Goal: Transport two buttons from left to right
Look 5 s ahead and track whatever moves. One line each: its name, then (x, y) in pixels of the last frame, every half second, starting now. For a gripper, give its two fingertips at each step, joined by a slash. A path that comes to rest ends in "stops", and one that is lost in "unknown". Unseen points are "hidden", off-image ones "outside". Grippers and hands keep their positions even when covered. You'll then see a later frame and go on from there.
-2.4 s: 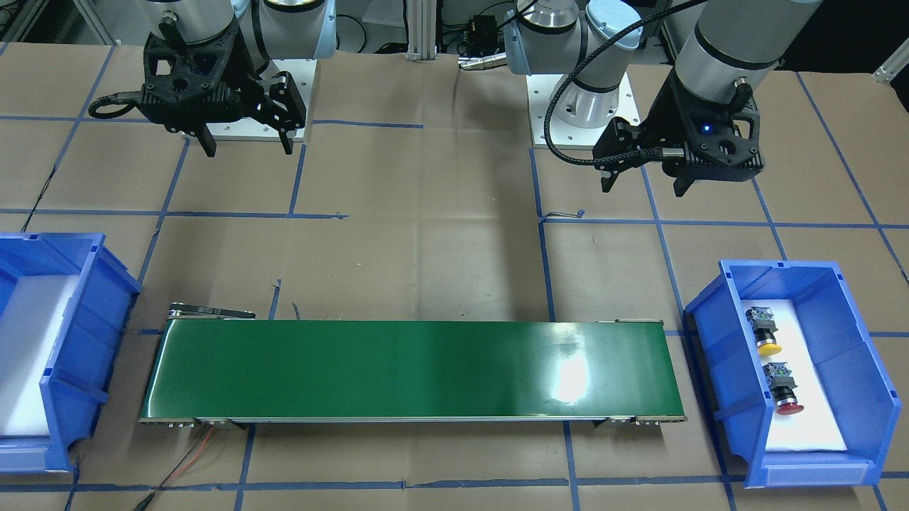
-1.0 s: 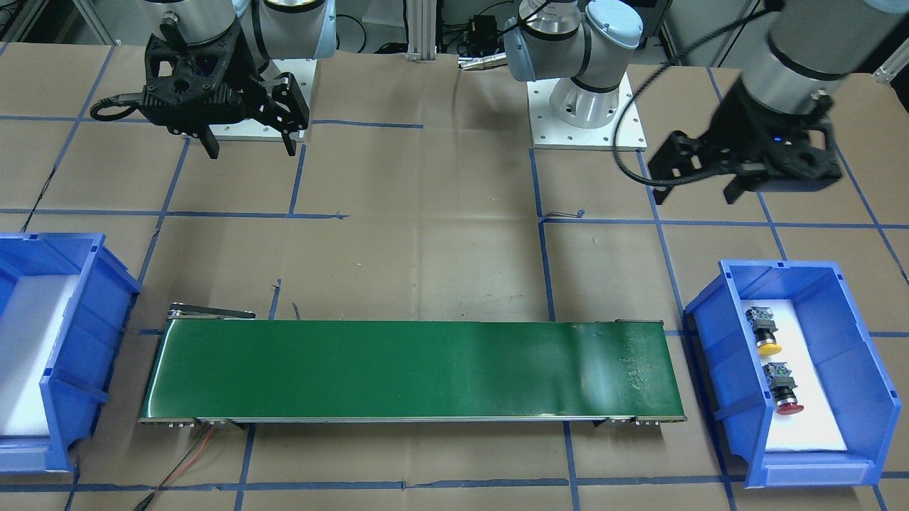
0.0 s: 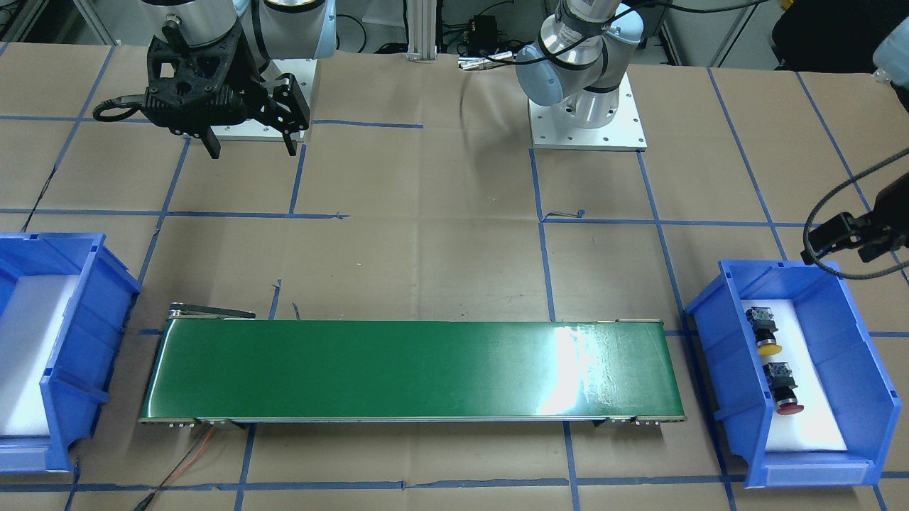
yellow push button: (764, 331) (764, 331) (764, 331) (765, 331) (766, 331) (767, 331) (788, 322) (827, 306) (762, 321) (686, 339) (629, 354)
robot's left gripper: (858, 258)/(806, 261) (841, 302)/(791, 303) (814, 320)/(764, 319) (794, 324)/(746, 324) (785, 331)/(739, 330) (776, 335)/(753, 335) (799, 327)/(777, 327) (840, 308)/(816, 307) (790, 322)/(766, 322) (677, 340)/(653, 343) (626, 357)/(603, 360)

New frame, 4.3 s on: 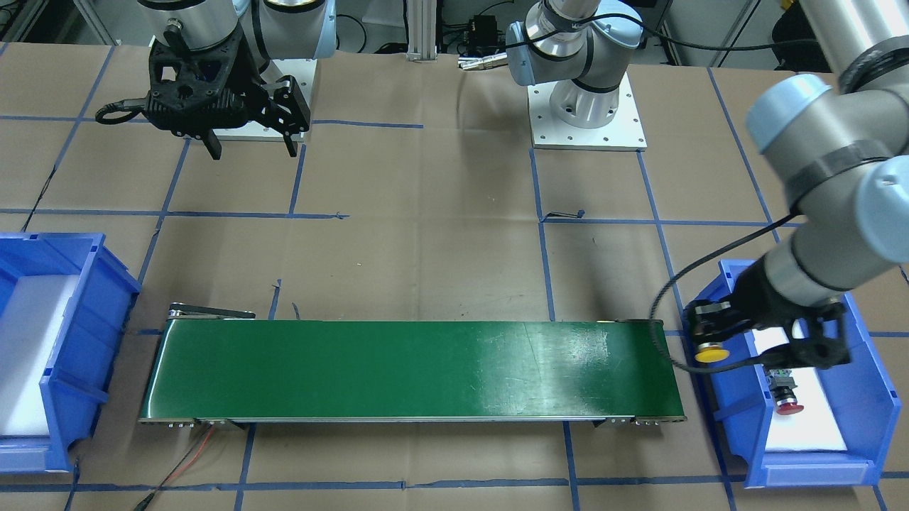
yellow push button: (709, 334) (652, 348) (607, 359) (595, 358) (583, 357) (570, 356) (556, 356) (542, 356) (529, 356) (517, 356) (505, 356)
robot's left gripper: (719, 334)/(694, 336) (636, 352)/(613, 355) (619, 356)/(597, 359) (647, 352)/(599, 359) (700, 317)/(638, 327) (776, 323)/(714, 330) (866, 331)/(808, 333) (862, 357)/(807, 358) (832, 376)/(780, 377) (811, 383)/(762, 384) (800, 384)/(767, 386)

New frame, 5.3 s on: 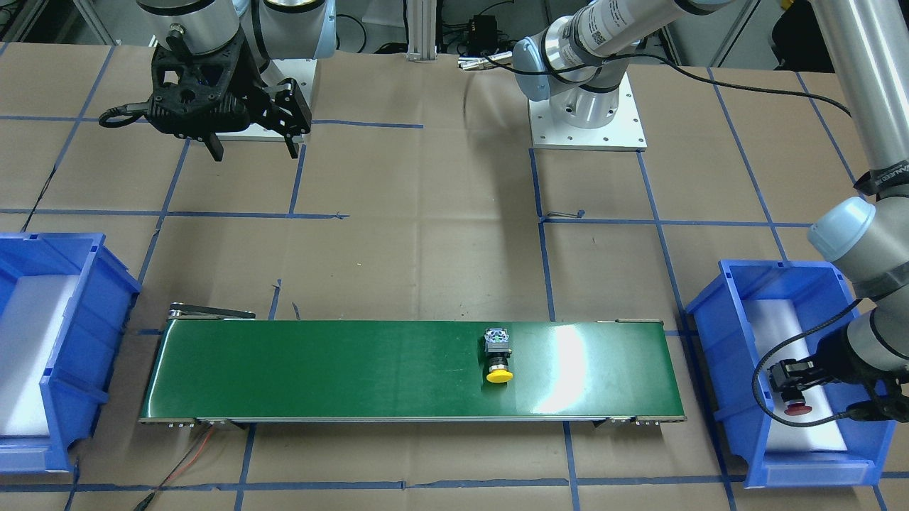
yellow push button: (497, 356) (480, 356) (464, 356) (449, 356) (433, 356) (417, 356) (401, 356) (385, 356) (375, 356) (358, 356) (340, 356)
red push button: (790, 389) (830, 348) (815, 335) (758, 343) (705, 350) (665, 355) (635, 360) (636, 370) (636, 375) (620, 375) (603, 375)
robot's left gripper: (804, 382)/(782, 384) (845, 339)/(820, 340) (830, 330)/(803, 332) (775, 340)/(747, 342) (702, 343)/(674, 344) (655, 339)/(629, 341) (644, 355)/(619, 357) (644, 368)/(620, 370) (643, 368)/(619, 370) (660, 362)/(610, 367) (679, 329)/(621, 334)
robot's right gripper: (293, 154)/(224, 156) (293, 154)/(224, 156) (293, 154)/(224, 156) (295, 155)/(227, 157) (296, 155)/(228, 157) (295, 155)/(227, 157) (295, 155)/(227, 157) (295, 155)/(227, 157) (296, 155)/(228, 157) (295, 158)/(227, 160) (296, 189)/(227, 191)

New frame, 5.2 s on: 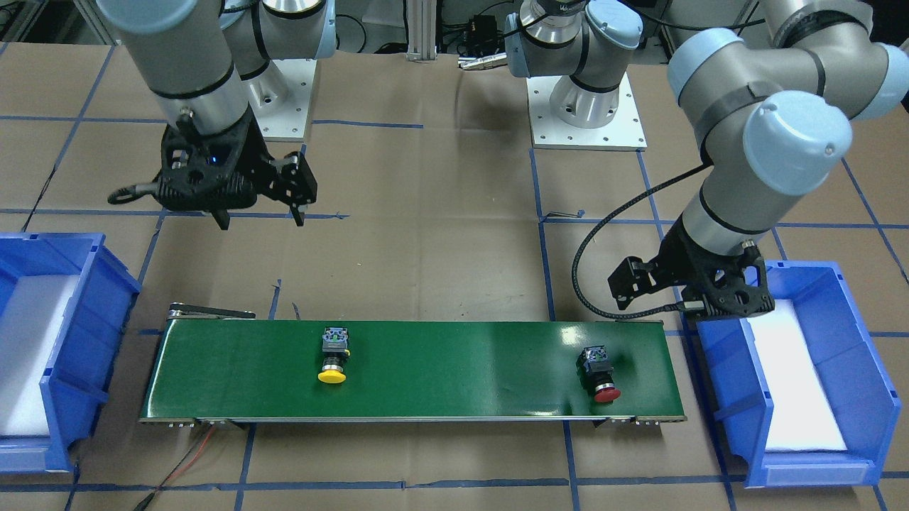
yellow push button: (334, 356) (319, 356) (304, 356) (289, 356) (272, 356) (211, 349) (88, 332) (49, 322) (47, 316) (46, 309) (43, 319)
red push button: (598, 375) (584, 375) (570, 375) (556, 375) (540, 375) (524, 375) (508, 375) (493, 375) (479, 375) (464, 375) (451, 375)
robot's left gripper: (681, 303)/(621, 307) (675, 215)/(613, 217) (670, 200)/(607, 201) stops
robot's right gripper: (298, 222)/(230, 225) (305, 320)/(238, 324) (294, 347)/(234, 348) (299, 352)/(241, 353) (300, 356)/(248, 357) (260, 360)/(233, 361) (143, 345)/(109, 345) (15, 298)/outside (32, 299)/(4, 302) (63, 307)/(38, 311) (61, 315)/(16, 321)

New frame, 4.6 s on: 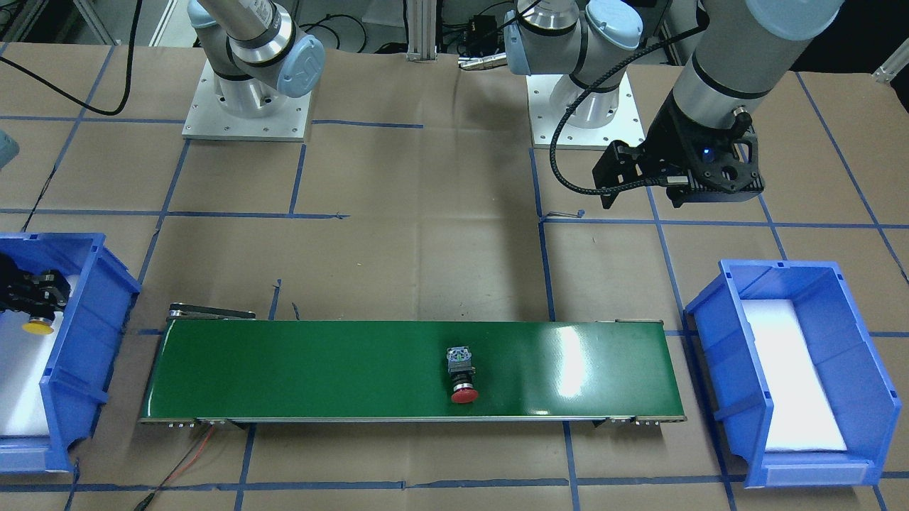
red push button: (462, 375) (448, 375) (432, 375) (416, 375) (401, 375) (386, 375) (373, 375) (359, 375) (343, 375) (329, 375) (315, 375)
robot's right gripper: (65, 308)/(40, 312) (56, 316)/(6, 322) (16, 305)/outside (37, 279)/outside (142, 273)/(42, 285) (242, 267)/(147, 279) (281, 280)/(194, 288) (316, 297)/(237, 301) (323, 305)/(254, 308) (326, 329)/(260, 331) (328, 346)/(267, 348)

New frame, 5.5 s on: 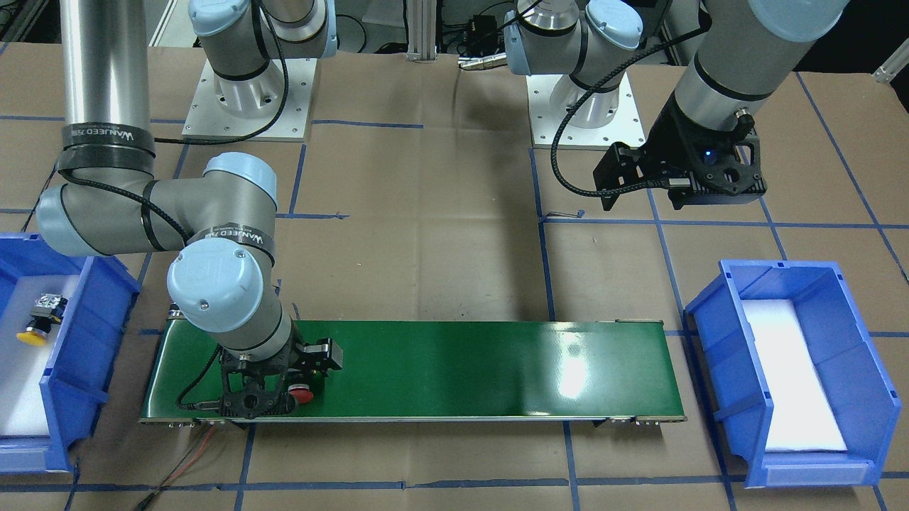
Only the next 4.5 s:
red push button: (303, 375) (244, 362) (186, 350) hidden hidden hidden (10, 391) (13, 381) stops
robot's right gripper: (323, 368)/(264, 369) (307, 371)/(264, 371) (230, 351)/(200, 349) (54, 326)/(19, 321) outside outside (27, 382)/outside (32, 374)/(2, 376) (20, 368)/outside outside

